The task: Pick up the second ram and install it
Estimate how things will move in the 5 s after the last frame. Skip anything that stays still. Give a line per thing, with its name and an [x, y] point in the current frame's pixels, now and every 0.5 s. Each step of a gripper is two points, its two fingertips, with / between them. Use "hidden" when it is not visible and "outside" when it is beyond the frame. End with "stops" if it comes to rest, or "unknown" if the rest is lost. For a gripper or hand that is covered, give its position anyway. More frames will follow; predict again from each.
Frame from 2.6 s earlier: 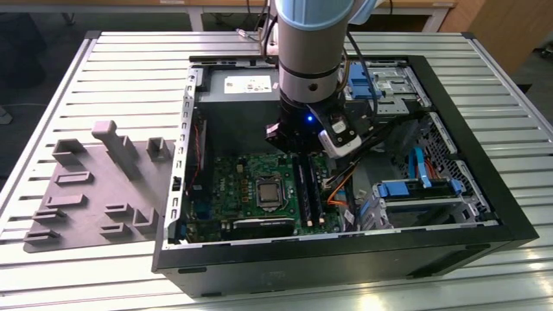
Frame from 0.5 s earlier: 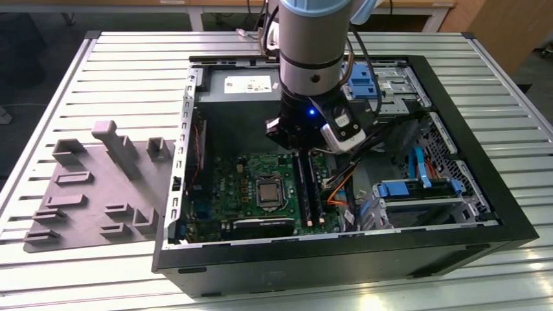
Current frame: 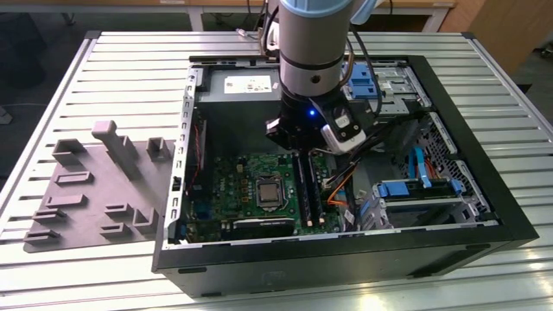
gripper: [304, 160]/[304, 160] [304, 160]/[304, 160] [304, 161]/[304, 161] [305, 161]/[304, 161] [305, 163]/[304, 163] [305, 165]/[305, 165] [306, 167]/[305, 167] [306, 167]/[305, 167] [306, 168]/[306, 168] stops

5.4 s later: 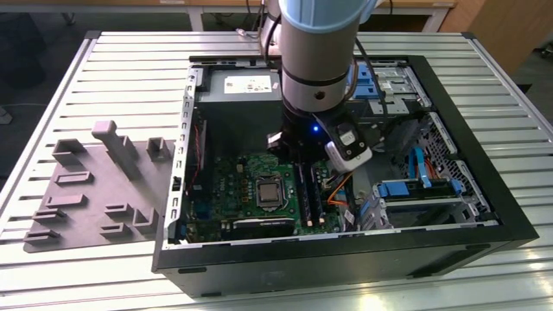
gripper: [307, 173]/[306, 173] [307, 174]/[307, 174] [307, 177]/[307, 177] [308, 178]/[307, 178] [308, 181]/[308, 181] [308, 183]/[308, 183] [309, 185]/[308, 185] [309, 187]/[309, 187] [310, 190]/[309, 190] [310, 192]/[310, 192] [310, 195]/[310, 195]

